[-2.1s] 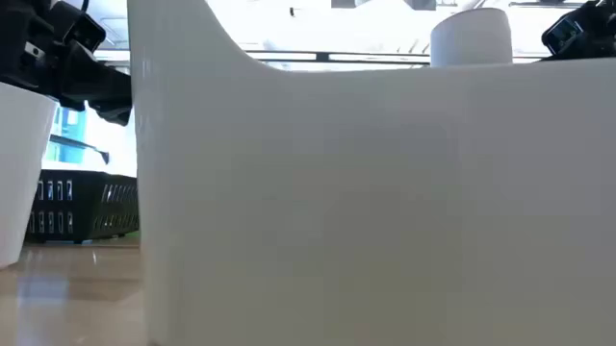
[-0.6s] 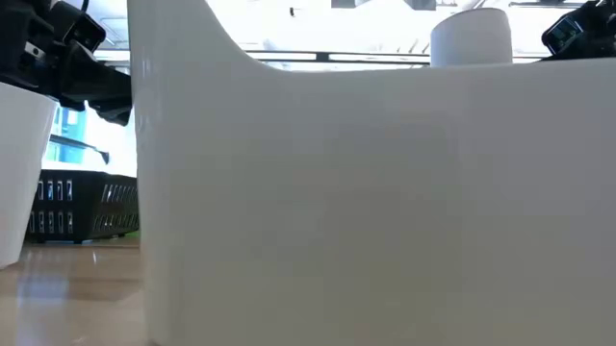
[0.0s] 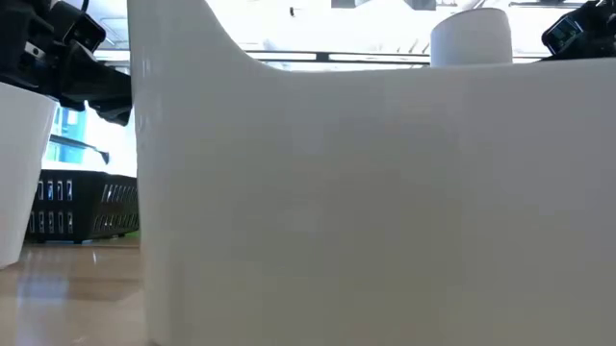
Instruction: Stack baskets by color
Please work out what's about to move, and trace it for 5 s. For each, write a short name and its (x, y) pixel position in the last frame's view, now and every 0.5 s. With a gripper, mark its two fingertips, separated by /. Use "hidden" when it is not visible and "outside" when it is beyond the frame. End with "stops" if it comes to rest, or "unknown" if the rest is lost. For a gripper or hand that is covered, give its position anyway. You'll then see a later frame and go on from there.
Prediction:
robot's right gripper: (500, 82)/(484, 96) (500, 82)/(484, 96) (500, 82)/(484, 96) (500, 82)/(484, 96) (496, 85)/(482, 97) (493, 86)/(480, 97) (489, 73)/(478, 89) (490, 29)/(478, 49) (475, 5)/(465, 26) (451, 24)/(440, 46) outside/(437, 27)

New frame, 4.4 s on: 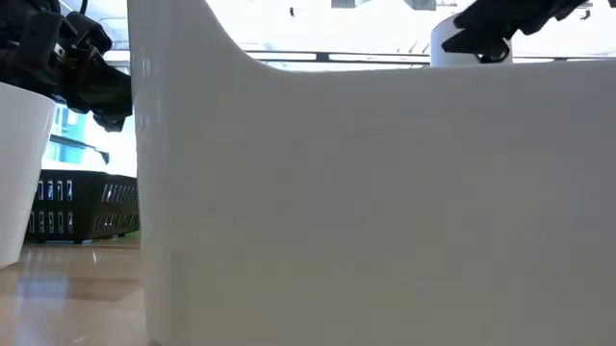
white plastic bin: (395, 192) (395, 192) (395, 192) (395, 192) (395, 192) (395, 190) (396, 183) (367, 107) (334, 68) (335, 104) (337, 122)
robot's right gripper: (452, 29)/(442, 50) outside/(438, 23) (463, 43)/(443, 75) (480, 85)/(457, 116) (486, 127)/(462, 151) (492, 148)/(469, 168) (484, 177)/(482, 178) (419, 113)/(419, 113) (351, 71)/(351, 71) (346, 100)/(346, 100) (338, 110)/(338, 110)

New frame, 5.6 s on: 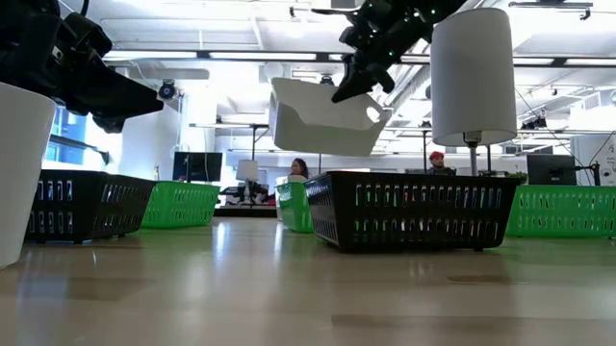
white plastic bin: (327, 117) (330, 114) (330, 145) (333, 157) (334, 166) (333, 175) (328, 183) (323, 190) stops
robot's left gripper: (162, 105)/(157, 98) (162, 106)/(157, 98) (162, 106)/(157, 98) (162, 106)/(157, 98) (162, 106)/(157, 98) (162, 106)/(157, 98) (162, 106)/(157, 98) (162, 106)/(157, 98) (165, 107)/(159, 100) (166, 80)/(159, 71) (166, 76)/(154, 68)
robot's right gripper: (333, 100)/(333, 100) (334, 102)/(334, 102) (333, 129)/(333, 129) (336, 139)/(336, 139) (339, 148)/(339, 148) (339, 155)/(339, 155) (343, 159)/(343, 159) (344, 159)/(345, 161) (341, 130)/(343, 133) (337, 91)/(338, 96) (343, 82)/(344, 86)

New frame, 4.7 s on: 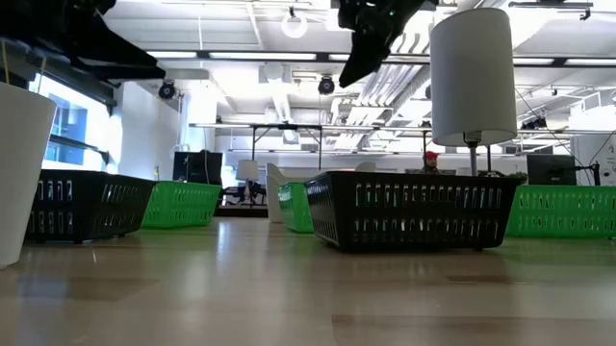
green slotted basket: (170, 204) (170, 204) (170, 204) (170, 204) (170, 204) (157, 204) (161, 198) (218, 157) (275, 115) (305, 118) (317, 142)
robot's left gripper: (165, 75)/(158, 65) (166, 85)/(151, 79) (156, 128)/(136, 125) (149, 167)/(129, 168) (145, 189)/(127, 195) (134, 199)/(133, 199) (152, 189)/(152, 189) (230, 117)/(230, 117) (295, 68)/(295, 68) (315, 101)/(315, 101) (327, 130)/(327, 130)
robot's right gripper: (341, 82)/(342, 87) (345, 81)/(346, 85) (359, 57)/(360, 63) (367, 50)/(368, 56) (369, 51)/(370, 57) (370, 51)/(370, 58) (380, 62)/(385, 67) (397, 65)/(405, 68) (399, 65)/(408, 66) stops

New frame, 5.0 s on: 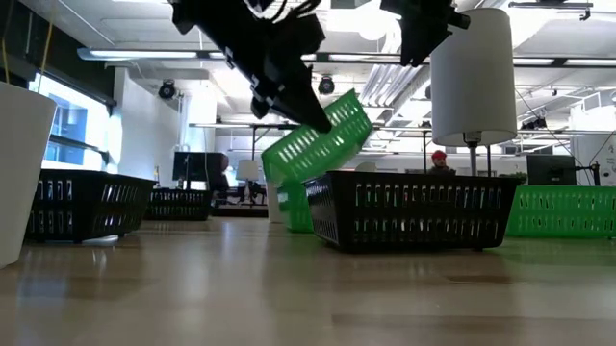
green slotted basket: (317, 142) (313, 152) (311, 171) (308, 191) (307, 203) stops
green slotted basket: (332, 207) (324, 207) (318, 207) (311, 207) stops
black slotted basket: (411, 210) (411, 210) (411, 210) (411, 210) (411, 210) (411, 210) (411, 210) (411, 210) (411, 210) (397, 205) (372, 186)
robot's left gripper: (327, 130)/(327, 130) (320, 142)/(320, 142) (309, 151)/(309, 151) (304, 142)/(305, 141) (262, 91)/(261, 87) (218, 66)/(216, 60) (189, 80)/(187, 75) (192, 79)/(190, 75) (192, 79)/(191, 75) (190, 80)/(189, 76) (184, 83)/(182, 79)
robot's right gripper: (404, 67)/(413, 67) (405, 67)/(414, 67) (405, 67)/(414, 67) (403, 66)/(412, 69) (405, 78)/(407, 84) (410, 114)/(404, 122) (415, 158)/(405, 162) (420, 189)/(409, 190) (420, 198)/(417, 199) (413, 206)/(413, 206) (400, 190)/(400, 190)

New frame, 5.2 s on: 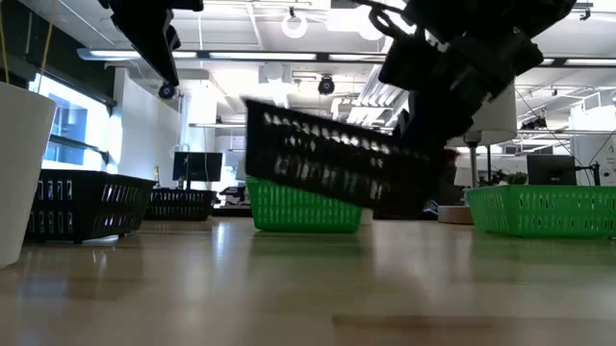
black slotted basket: (346, 159) (283, 73) (257, 53) (258, 76) (258, 100) (256, 111) (251, 115) (242, 120) (233, 124) (201, 122) (130, 88)
robot's left gripper: (176, 85)/(173, 81) (160, 65)/(158, 60) (143, 57)/(142, 52) (165, 45)/(163, 38) (196, 60)/(193, 54) (218, 79)/(214, 72) (227, 80)/(224, 74) (229, 101)/(225, 96) (227, 101)/(227, 101) (195, 111)/(195, 111) (131, 78)/(131, 78)
robot's right gripper: (384, 169)/(384, 169) (328, 89)/(328, 89) (309, 64)/(309, 64) (317, 79)/(317, 79) (321, 110)/(321, 110) (324, 123)/(324, 123) (314, 113)/(314, 113) (310, 99)/(310, 99) (310, 98)/(310, 98) (306, 89)/(309, 102) (308, 67)/(311, 82)

